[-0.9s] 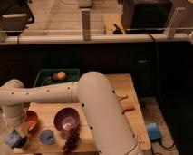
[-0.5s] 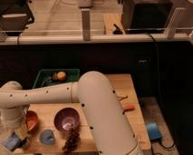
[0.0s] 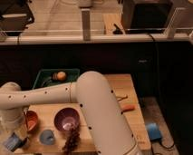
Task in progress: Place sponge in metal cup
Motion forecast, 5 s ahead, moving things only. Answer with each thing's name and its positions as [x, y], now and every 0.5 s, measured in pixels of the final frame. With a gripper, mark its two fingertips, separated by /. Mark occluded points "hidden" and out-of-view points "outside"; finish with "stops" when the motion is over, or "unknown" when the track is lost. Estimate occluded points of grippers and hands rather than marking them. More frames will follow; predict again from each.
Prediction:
blue sponge: [13, 142] [16, 141] stops
robot's right gripper: [24, 141]/[4, 137] [28, 140]/[5, 134] [29, 139]/[6, 132] stops

